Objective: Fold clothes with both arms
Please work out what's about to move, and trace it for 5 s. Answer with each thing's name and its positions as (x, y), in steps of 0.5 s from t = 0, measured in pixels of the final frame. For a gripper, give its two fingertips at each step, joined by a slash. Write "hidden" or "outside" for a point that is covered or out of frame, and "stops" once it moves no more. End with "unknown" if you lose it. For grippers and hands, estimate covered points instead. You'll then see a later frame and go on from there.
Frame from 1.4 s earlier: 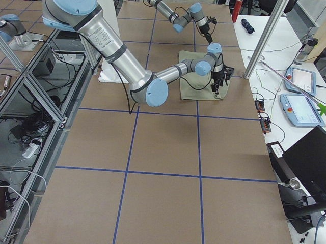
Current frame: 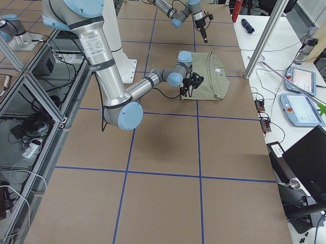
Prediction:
olive green shirt: (203, 76) (203, 76) (203, 76) (203, 76) (203, 76) (203, 76) (202, 76) (198, 78) (193, 80) (185, 83) (174, 86)
robot's left gripper: (206, 42)/(206, 43) (206, 42)/(206, 43) (206, 42)/(207, 43) (206, 41)/(207, 43) (207, 40)/(208, 41) (207, 40)/(208, 41) (207, 39)/(208, 40) (207, 39)/(207, 40) (205, 37)/(206, 38) (203, 36)/(204, 37) (197, 35)/(198, 35)
robot's right gripper: (193, 88)/(186, 96) (188, 91)/(181, 98) (186, 93)/(179, 100) (184, 97)/(181, 100) (182, 98)/(182, 98) (181, 97)/(181, 97) (181, 97)/(181, 97) (177, 96)/(177, 96) (163, 94)/(163, 94) (148, 94)/(148, 94) (132, 91)/(132, 91)

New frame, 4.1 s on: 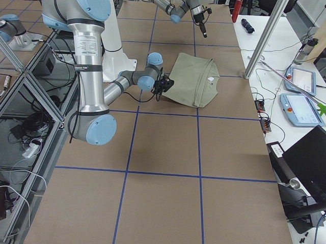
olive green shirt: (193, 80) (183, 84) (172, 86) (164, 88) (161, 88) (161, 88) (161, 88) (162, 87) (165, 85) (169, 83) (173, 81)
robot's left gripper: (205, 37)/(206, 38) (202, 36)/(203, 37) (196, 35)/(197, 35) (190, 37)/(191, 37) (178, 42)/(180, 42) (169, 52)/(172, 53) (166, 58)/(169, 59) (168, 60)/(170, 62) (169, 61)/(170, 62) (174, 59)/(174, 59) (194, 56)/(194, 56)
robot's right gripper: (160, 94)/(160, 94) (145, 93)/(145, 93) (129, 90)/(129, 90) (117, 90)/(117, 91) (119, 89)/(115, 92) (148, 82)/(138, 89) (165, 79)/(155, 86) stops

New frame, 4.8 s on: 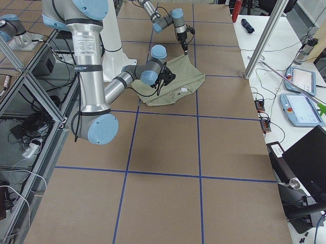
olive green shirt: (171, 82) (177, 80) (184, 78) stops
robot's left gripper: (185, 55)/(185, 55) (208, 57)/(208, 58) (216, 58)/(216, 58) (201, 48)/(203, 48) (196, 43)/(197, 44) stops
robot's right gripper: (165, 80)/(155, 88) (166, 81)/(157, 89) (170, 79)/(161, 87) (170, 74)/(163, 83) (161, 74)/(158, 82) (155, 78)/(156, 85) (155, 79)/(157, 86) (156, 81)/(158, 87) (156, 81)/(159, 87) (157, 83)/(159, 89) (156, 90)/(159, 96)

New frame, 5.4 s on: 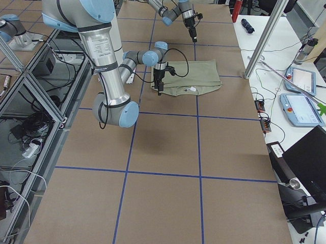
robot's left gripper: (194, 43)/(196, 43) (193, 41)/(194, 42) (192, 41)/(194, 41) (192, 41)/(194, 41) (192, 41)/(194, 41) (192, 41)/(193, 41) (190, 41)/(192, 42) (190, 41)/(191, 41) (188, 40)/(190, 40) stops
robot's right gripper: (156, 89)/(159, 95) (162, 81)/(165, 87) (165, 82)/(169, 88) (170, 87)/(174, 93) (169, 92)/(173, 98) (179, 82)/(183, 88) (181, 79)/(183, 86) (173, 77)/(167, 84) (170, 79)/(161, 86) (165, 83)/(157, 89) (163, 85)/(156, 90)

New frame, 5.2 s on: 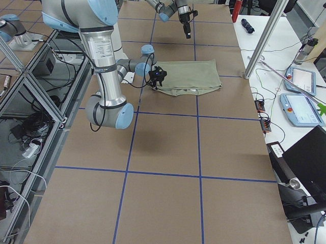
robot's left gripper: (188, 39)/(189, 39) (188, 39)/(189, 39) (188, 39)/(189, 39) (188, 39)/(189, 38) (188, 38)/(189, 38) (186, 37)/(189, 36) (173, 45)/(177, 43) (159, 54)/(162, 54) (152, 61)/(155, 62) stops
robot's right gripper: (161, 86)/(156, 90) (158, 88)/(156, 89) (158, 87)/(153, 90) (158, 87)/(152, 91) (155, 89)/(154, 89) (155, 86)/(154, 87) stops

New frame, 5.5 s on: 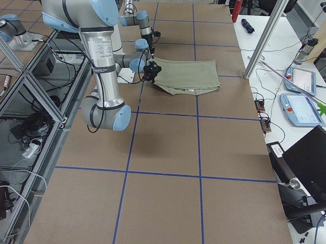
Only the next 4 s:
olive green shirt: (185, 76) (184, 76) (183, 76) (188, 76) (192, 76) (193, 77) stops
robot's left gripper: (153, 59)/(153, 59) (150, 53)/(150, 53) (160, 46)/(161, 45) (183, 46)/(183, 45) (195, 51)/(195, 51) (202, 56)/(202, 56) (210, 54)/(212, 55) (212, 45)/(213, 47) (210, 26)/(210, 27)
robot's right gripper: (153, 82)/(153, 83) (147, 77)/(147, 78) (158, 72)/(157, 72) (181, 74)/(180, 75) (199, 80)/(199, 80) (208, 83)/(208, 84) (219, 88)/(215, 93) (227, 96)/(223, 106) (231, 118)/(232, 131)

